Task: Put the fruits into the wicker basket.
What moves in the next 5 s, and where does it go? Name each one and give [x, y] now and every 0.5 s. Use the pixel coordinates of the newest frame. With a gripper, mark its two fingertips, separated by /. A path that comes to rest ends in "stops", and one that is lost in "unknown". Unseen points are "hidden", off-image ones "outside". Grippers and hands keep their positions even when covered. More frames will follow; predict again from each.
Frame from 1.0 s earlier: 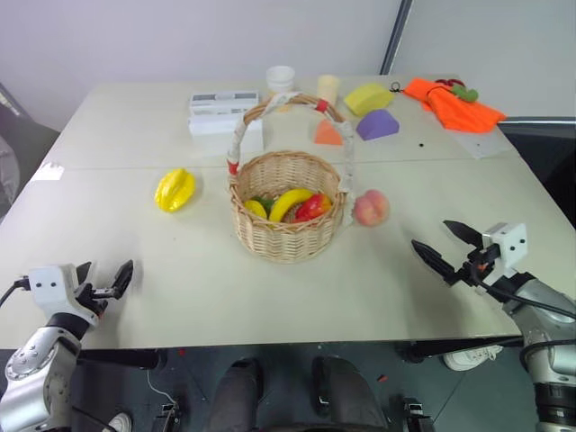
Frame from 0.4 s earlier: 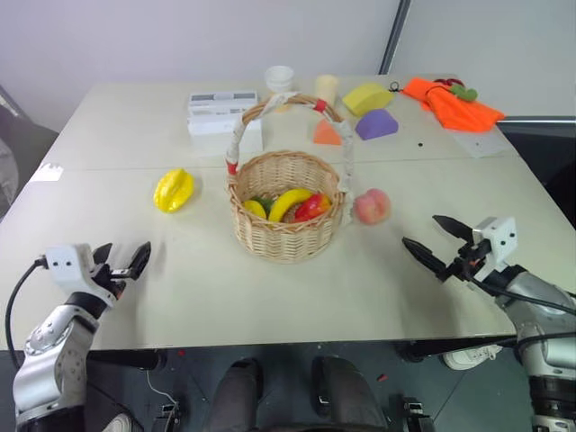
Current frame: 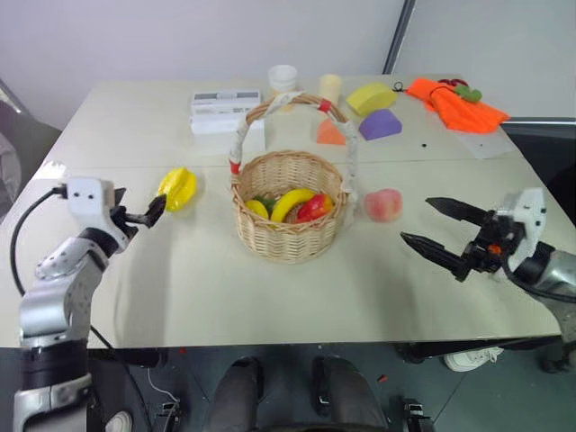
yellow starfruit: [176, 190] [178, 187] [192, 183] [212, 177] [263, 187] [290, 194] [290, 195] [290, 194] [291, 192] [292, 192] [298, 190]
pink peach: [383, 207] [383, 207] [387, 207] [393, 208] [385, 205] [382, 202] [389, 202] [363, 200] [277, 189] [260, 181] [264, 179]
left gripper: [126, 188]/[166, 194] [156, 181]/[186, 185] [179, 177]/[210, 188] [199, 173]/[232, 194] [250, 165]/[279, 192] [269, 184]/[288, 222] [255, 195]/[275, 237] [238, 197]/[257, 235] [222, 196]/[243, 231] [222, 192]/[243, 228] [226, 196]/[248, 231]
right gripper: [425, 200]/[400, 233] [380, 191]/[361, 238] [370, 182]/[351, 233] [372, 172]/[354, 222] [386, 182]/[361, 219] [396, 184]/[367, 206] [403, 197]/[379, 215] [383, 192]/[361, 217] [314, 172]/[291, 209] [348, 161]/[320, 195] [352, 151]/[334, 157]

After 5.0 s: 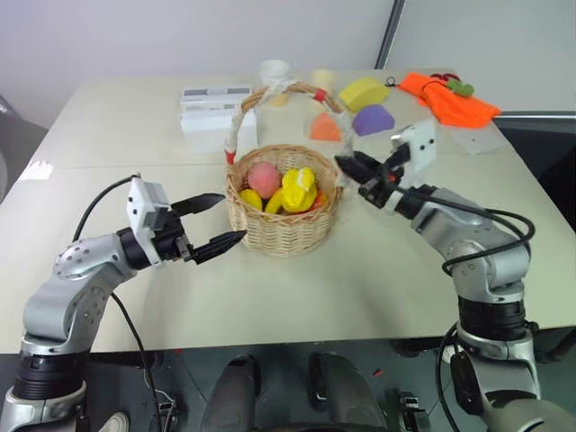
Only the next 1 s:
yellow starfruit: [298, 190] [451, 147] [470, 154]
pink peach: [264, 179] [437, 137] [447, 141]
wicker basket: [285, 187] [443, 139] [455, 145]
right gripper: [352, 151]/[334, 157] [500, 133]/[483, 158] [507, 166]/[486, 163]

